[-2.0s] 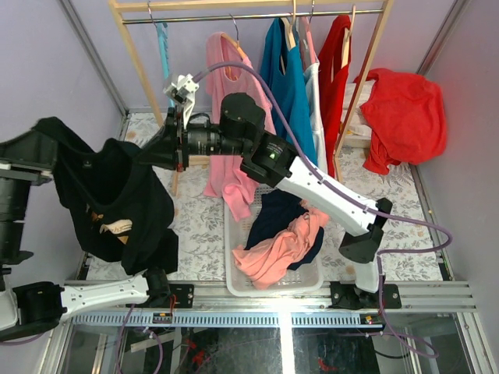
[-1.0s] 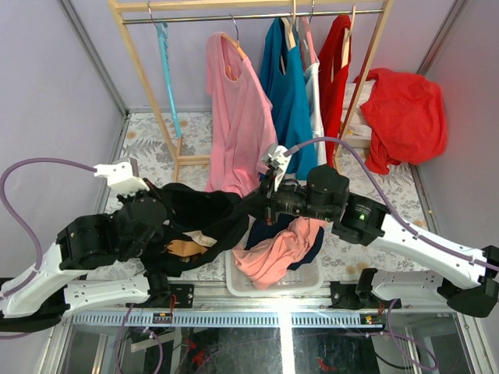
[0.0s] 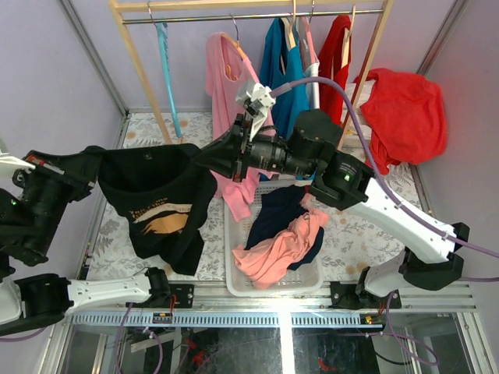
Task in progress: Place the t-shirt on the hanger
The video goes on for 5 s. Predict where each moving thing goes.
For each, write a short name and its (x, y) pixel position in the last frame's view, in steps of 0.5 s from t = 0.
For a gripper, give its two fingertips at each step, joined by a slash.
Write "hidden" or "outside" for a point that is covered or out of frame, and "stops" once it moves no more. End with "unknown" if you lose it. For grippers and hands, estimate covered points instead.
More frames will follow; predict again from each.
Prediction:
black printed t-shirt: (157, 199) (202, 232) (203, 231) (202, 230) (203, 231) (209, 235) (208, 236) stops
light blue hanger: (168, 75) (168, 75) (168, 75) (168, 75) (168, 75) (168, 75) (168, 75) (168, 75) (167, 71) (166, 60) (168, 60)
robot's left gripper: (103, 147)/(103, 147) (171, 194)/(171, 194) (177, 196)/(177, 196) (172, 193)/(172, 193) (173, 192)/(173, 192) (187, 201)/(187, 201) (188, 205)/(188, 205) (184, 205)/(184, 205) stops
robot's right gripper: (191, 157)/(191, 156) (236, 215)/(236, 214) (235, 211)/(236, 211) (233, 206)/(234, 206) (232, 206)/(232, 206) (241, 213)/(252, 200) (191, 136)/(210, 120) (164, 122)/(184, 107) (165, 107)/(184, 95) (182, 92)/(194, 86) (183, 89)/(187, 87)

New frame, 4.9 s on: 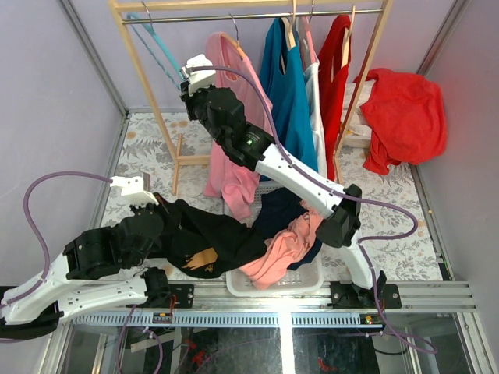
light blue hanger: (167, 60) (178, 61) (189, 68) (192, 71) (197, 76) (204, 83) (239, 110) (282, 179) (289, 209) (288, 225) (289, 224)
robot's left gripper: (184, 205)/(184, 205) (183, 204)/(183, 204) (184, 203)/(184, 203) (185, 203)/(185, 203) (184, 203)/(184, 203) (185, 203)/(185, 203) (184, 203)/(184, 203) (191, 200)/(191, 200) (198, 193)/(198, 193) stops
robot's right gripper: (182, 89)/(186, 87) (193, 83)/(196, 82) (202, 90)/(205, 88) (206, 92)/(209, 90) (212, 100)/(215, 99) (220, 106)/(224, 104) (274, 138)/(277, 136) (323, 204)/(325, 201) (331, 237)/(332, 234) (324, 244)/(325, 242) (332, 242)/(333, 240)

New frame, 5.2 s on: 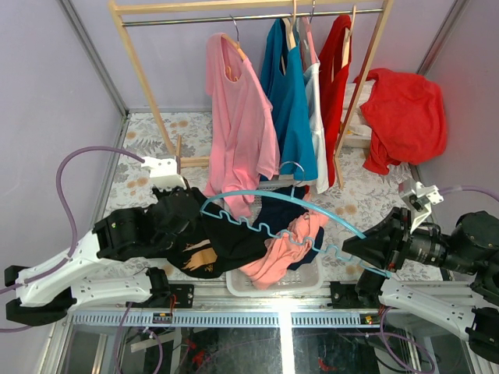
black printed t-shirt: (209, 235) (210, 235) (211, 234) (214, 231) (212, 232) (208, 229) (207, 227) (208, 225) (209, 221) (211, 216) (211, 208)
light blue hanger: (293, 223) (288, 227) (287, 225) (300, 217) (288, 225) (271, 217) (254, 206) (240, 199) (235, 193) (235, 191) (235, 186)
robot's left gripper: (197, 192)/(197, 192) (202, 191)/(202, 191) (200, 190)/(200, 190) (201, 190)/(201, 190) (205, 188)/(205, 188) (208, 179)/(208, 179) (211, 177)/(211, 177) (219, 175)/(219, 175) (225, 175)/(225, 175) (242, 178)/(242, 178) (243, 179)/(250, 180)
robot's right gripper: (340, 243)/(340, 240) (327, 248)/(328, 245) (324, 241)/(325, 238) (336, 232)/(338, 230) (327, 242)/(328, 239) (310, 233)/(311, 230) (295, 225)/(296, 222) (281, 217)/(282, 214) (275, 211)/(276, 209) stops

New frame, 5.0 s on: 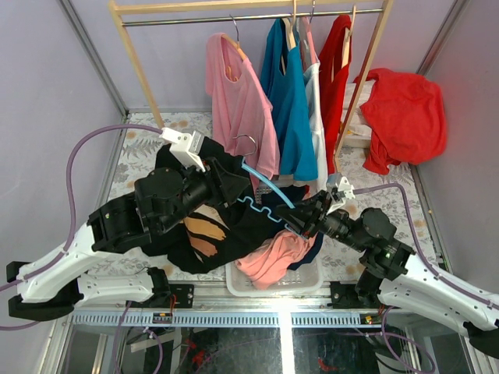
black printed t-shirt: (211, 207) (227, 177) (272, 150) (315, 147) (279, 163) (280, 164) (279, 164) (278, 164) (277, 165) (276, 166) (271, 175)
light blue hanger: (235, 185) (258, 167) (302, 152) (351, 145) (305, 157) (305, 159) (304, 159) (303, 159) (301, 158) (298, 156) (291, 165)
robot's left gripper: (243, 179)/(250, 180) (236, 172)/(249, 177) (199, 164)/(209, 170) (199, 163)/(212, 169) (210, 164)/(228, 169) (210, 156)/(227, 159) (223, 144)/(232, 146) (236, 138)/(237, 138) (225, 134)/(225, 134) (236, 143)/(236, 143) (225, 157)/(232, 160)
robot's right gripper: (275, 209)/(277, 206) (303, 202)/(304, 199) (344, 206)/(345, 202) (371, 207)/(372, 203) (349, 209)/(350, 206) (349, 211)/(350, 208) (346, 211)/(347, 207) (346, 211)/(347, 207) (346, 211)/(347, 207) (343, 207)/(344, 204) (339, 207)/(340, 203)

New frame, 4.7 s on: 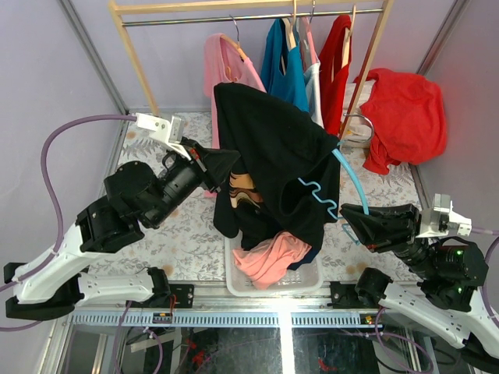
black printed t-shirt: (274, 168) (268, 181) (261, 195) (255, 215) (250, 224) (246, 226) (246, 228) (246, 229) (245, 230) (244, 231) (236, 230)
light blue hanger: (296, 157) (286, 172) (275, 188) (267, 216) (262, 228) (257, 231) (254, 232) (252, 233) (249, 233) (246, 231) (238, 226)
robot's left gripper: (240, 152)/(240, 152) (205, 158)/(216, 161) (189, 144)/(209, 152) (215, 164)/(234, 184) (235, 187)/(247, 215) (238, 203)/(245, 230) (249, 216)/(252, 230) (247, 216)/(250, 230) (254, 217)/(257, 234) (255, 219)/(258, 232) (248, 212)/(253, 224)
robot's right gripper: (340, 206)/(341, 203) (336, 209)/(337, 205) (320, 224)/(321, 221) (315, 248)/(315, 245) (313, 256)/(312, 252) (309, 258)/(309, 254) (307, 260)/(306, 256) (303, 261)/(302, 258) (296, 258)/(295, 255) (294, 258)/(294, 255) (293, 239)/(294, 222)

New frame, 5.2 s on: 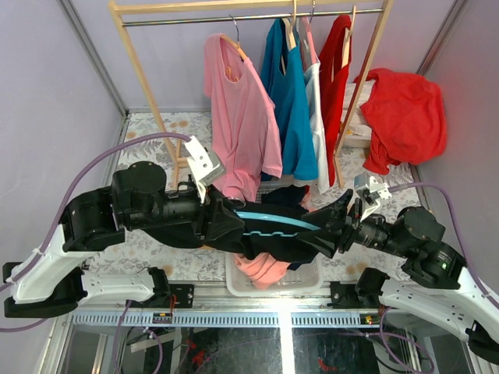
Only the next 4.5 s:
black printed t-shirt: (232, 229) (221, 217) (215, 216) (212, 217) (211, 219) (211, 219) (211, 219) (211, 219) (208, 219) (206, 218)
light blue hanger: (234, 223) (224, 197) (215, 187) (214, 186) (214, 187) (214, 188) (214, 188) (214, 188) (212, 189) (209, 191)
robot's left gripper: (240, 207)/(246, 218) (226, 175)/(236, 183) (208, 162)/(219, 168) (212, 168)/(223, 174) (213, 170)/(224, 175) (212, 170)/(223, 176) (212, 170)/(223, 176) (212, 170)/(223, 176) (204, 170)/(215, 176) (200, 174)/(209, 181)
robot's right gripper: (295, 232)/(300, 215) (304, 227)/(311, 212) (271, 224)/(277, 212) (257, 222)/(260, 213) (242, 234)/(246, 226) (237, 225)/(244, 218) (232, 220)/(240, 213) (236, 215)/(240, 212) (254, 206)/(254, 206) (261, 205)/(261, 205)

